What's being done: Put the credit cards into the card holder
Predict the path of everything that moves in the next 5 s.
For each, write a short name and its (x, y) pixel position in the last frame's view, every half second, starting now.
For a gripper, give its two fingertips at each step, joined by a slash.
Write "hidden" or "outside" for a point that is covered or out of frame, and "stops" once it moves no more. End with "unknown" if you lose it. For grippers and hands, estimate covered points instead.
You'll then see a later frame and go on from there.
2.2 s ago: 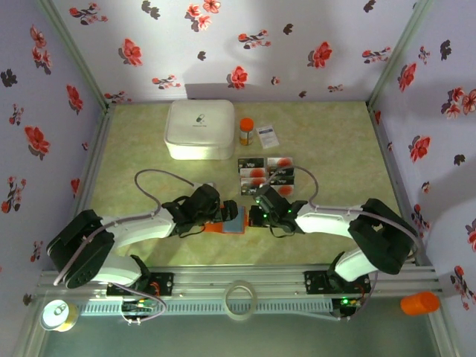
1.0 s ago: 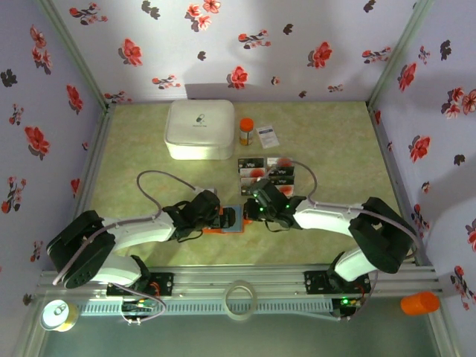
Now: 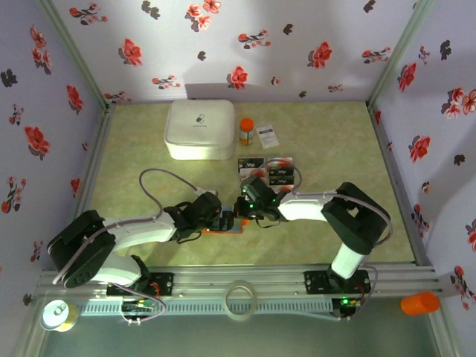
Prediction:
robot's left gripper: (205, 217)/(229, 218) (207, 217)/(222, 218) (209, 217)/(221, 219) (209, 217)/(222, 219) (209, 217)/(223, 219) (197, 206)/(222, 207) (179, 208)/(204, 204) (175, 210)/(199, 205) (176, 215)/(199, 210) (181, 223)/(204, 221) (181, 224)/(205, 222)
robot's right gripper: (236, 211)/(236, 211) (234, 211)/(234, 211) (231, 207)/(237, 209) (230, 205)/(237, 207) (225, 203)/(231, 206) (219, 199)/(227, 203) (206, 200)/(215, 204) (201, 205)/(209, 209) (204, 206)/(208, 208) (208, 207)/(208, 207) (212, 198)/(215, 200)

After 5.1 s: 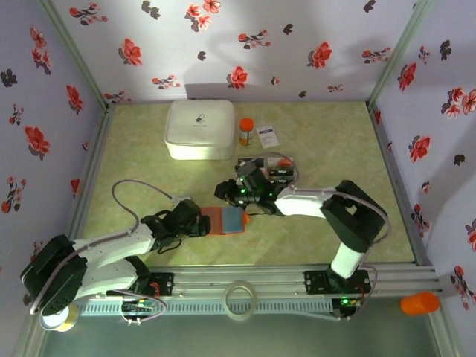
black VIP credit card: hidden hidden (253, 190) hidden hidden hidden (250, 177) (249, 177) (248, 177) (245, 175) (241, 165)
robot's right gripper: (215, 193)/(220, 195) (244, 184)/(253, 183) (243, 188)/(251, 185) (237, 202)/(243, 199) (237, 189)/(243, 187) (231, 177)/(238, 174) (247, 175)/(255, 170) (249, 176)/(257, 171) (250, 178)/(255, 174) (249, 175)/(250, 175) (243, 164)/(243, 164)

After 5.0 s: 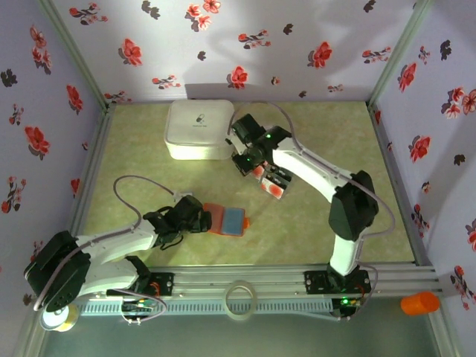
black VIP credit card: (241, 165) (237, 196) (225, 204) (226, 210) (226, 210) (225, 211) (225, 215) (223, 218) stops
robot's right gripper: (243, 165)/(243, 164) (241, 197)/(241, 197) (230, 206)/(230, 206) (231, 212)/(231, 212) (230, 213)/(231, 213) (229, 214)/(229, 214) (229, 217)/(230, 218) (228, 221)/(228, 221) stops

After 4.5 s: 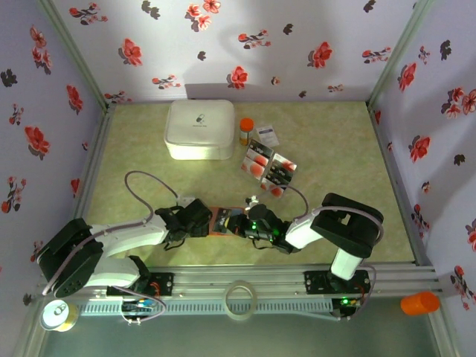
robot's left gripper: (178, 225)/(202, 224) (178, 225)/(202, 224) (178, 224)/(203, 224) (179, 224)/(204, 223) (181, 222)/(205, 222) (182, 221)/(206, 221) (175, 218)/(200, 215) (173, 219)/(198, 216) (175, 220)/(199, 217) (173, 218)/(197, 214) (171, 221)/(195, 217)
robot's right gripper: (227, 223)/(227, 223) (228, 224)/(228, 224) (227, 225)/(228, 226) (222, 223)/(230, 225) (227, 220)/(229, 220) (223, 221)/(225, 221) (223, 220)/(224, 220) (221, 215)/(222, 215) (218, 215)/(219, 215) (214, 215)/(215, 215) (216, 212)/(217, 212)

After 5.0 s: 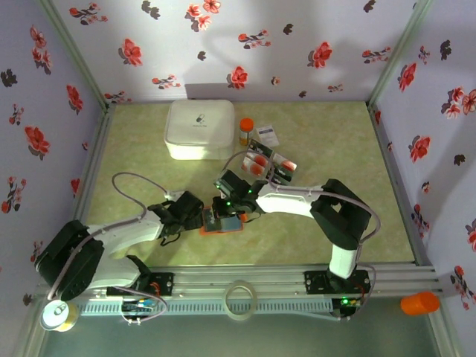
robot's left gripper: (171, 221)/(195, 217) (171, 221)/(195, 217) (171, 221)/(195, 217) (169, 219)/(193, 214) (168, 221)/(192, 216) (168, 221)/(192, 216) (167, 220)/(192, 215) (168, 205)/(194, 198) (191, 208)/(217, 205) (198, 215)/(224, 213) (197, 218)/(223, 217)
robot's right gripper: (216, 212)/(217, 212) (219, 216)/(220, 216) (215, 220)/(216, 220) (215, 216)/(216, 216) (216, 213)/(217, 212) (214, 215)/(215, 215) (213, 210)/(214, 210) (229, 201)/(233, 201) (242, 202)/(246, 202) (238, 206)/(240, 206) (230, 206)/(232, 206)

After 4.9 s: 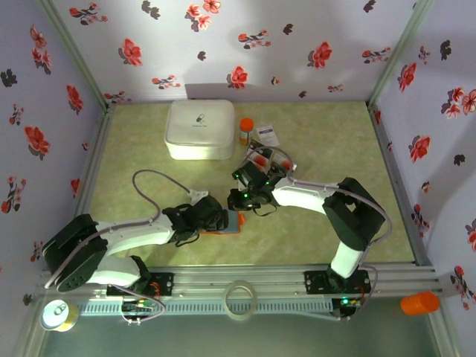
robot's left gripper: (197, 218)/(223, 216) (198, 218)/(223, 217) (197, 218)/(223, 217) (197, 220)/(216, 219) (198, 219)/(215, 219) (199, 219)/(216, 219) (199, 219)/(217, 218) (195, 218)/(219, 217) (182, 212)/(207, 208) (168, 218)/(193, 211) (167, 220)/(191, 211)
robot's right gripper: (230, 206)/(233, 206) (232, 209)/(234, 209) (229, 213)/(231, 213) (226, 213)/(230, 213) (225, 210)/(234, 210) (221, 209)/(230, 210) (220, 207)/(228, 209) (217, 204)/(225, 207) (210, 202)/(217, 205) (196, 209)/(203, 211) (196, 210)/(203, 213)

